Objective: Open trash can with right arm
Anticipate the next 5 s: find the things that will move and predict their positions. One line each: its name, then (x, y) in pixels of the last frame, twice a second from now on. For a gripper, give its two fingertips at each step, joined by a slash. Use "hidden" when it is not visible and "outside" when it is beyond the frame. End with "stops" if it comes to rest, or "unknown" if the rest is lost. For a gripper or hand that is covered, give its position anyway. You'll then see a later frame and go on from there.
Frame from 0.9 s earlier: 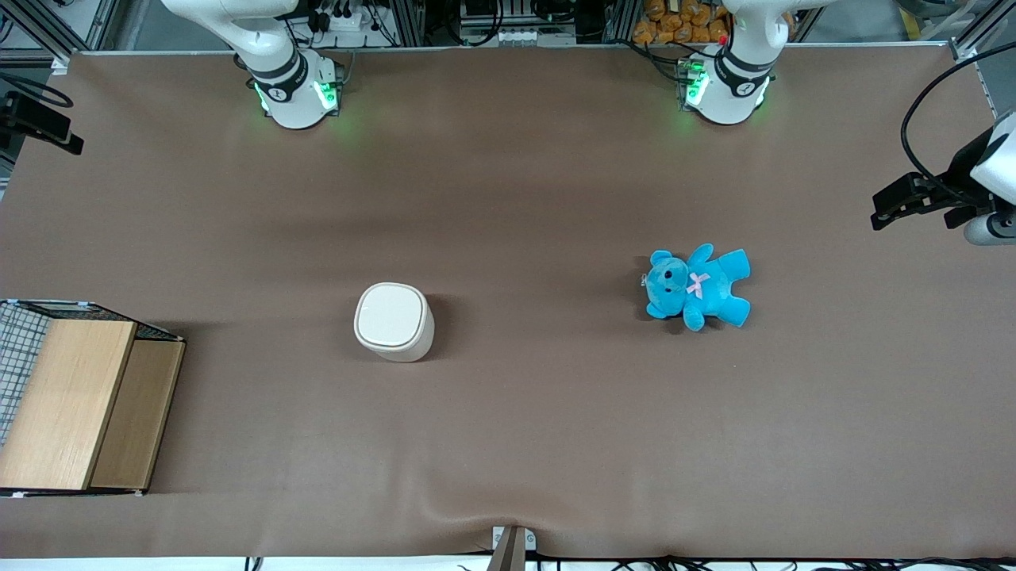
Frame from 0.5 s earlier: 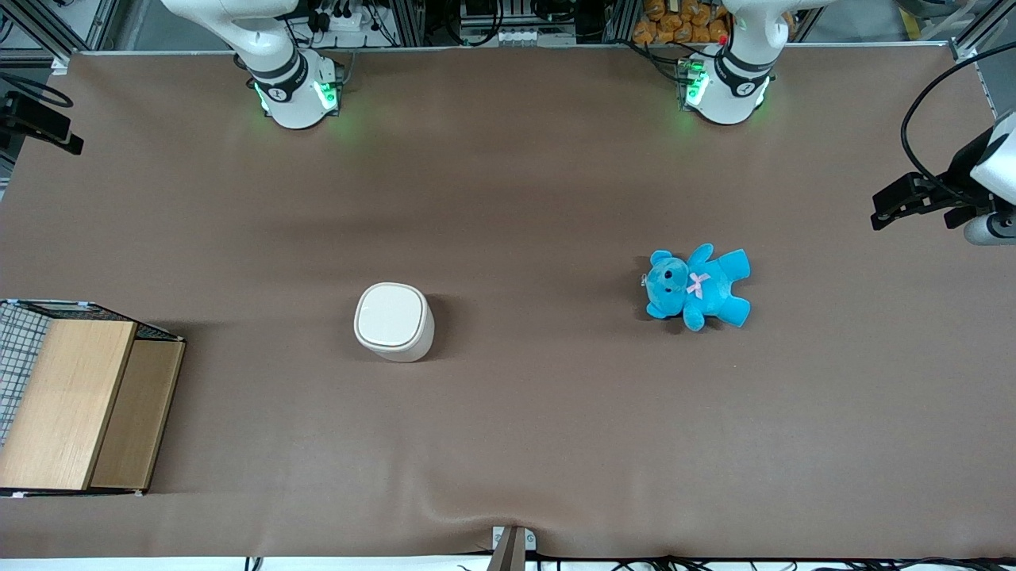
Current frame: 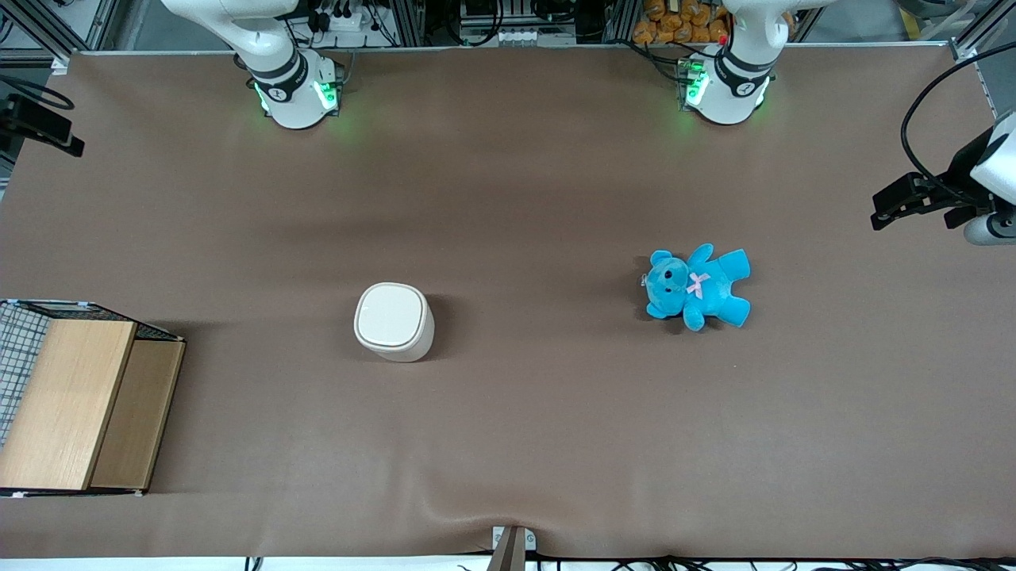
left gripper: outside (81, 176)/(81, 170) (159, 218)/(159, 212) (234, 254)/(234, 248) (298, 286)/(298, 279) (316, 295)/(316, 289) (334, 305)/(334, 299) (350, 313)/(350, 307) (359, 317)/(359, 310) stops

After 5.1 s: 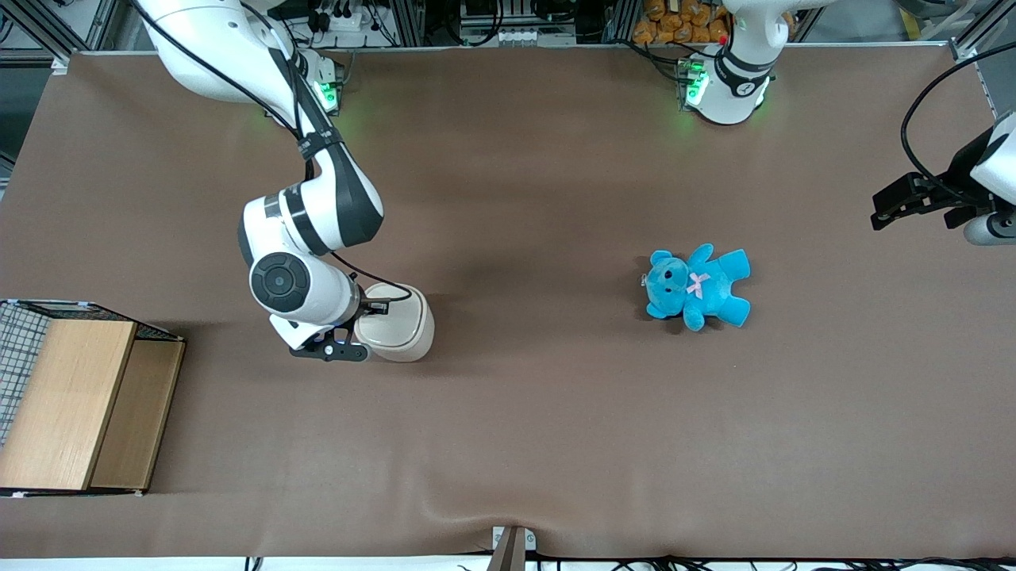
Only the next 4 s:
left gripper: (362, 317)/(362, 311) (356, 316)/(356, 309) (330, 304)/(330, 297) (239, 280)/(239, 274) (102, 246)/(102, 240) (15, 193)/(15, 187) outside outside outside

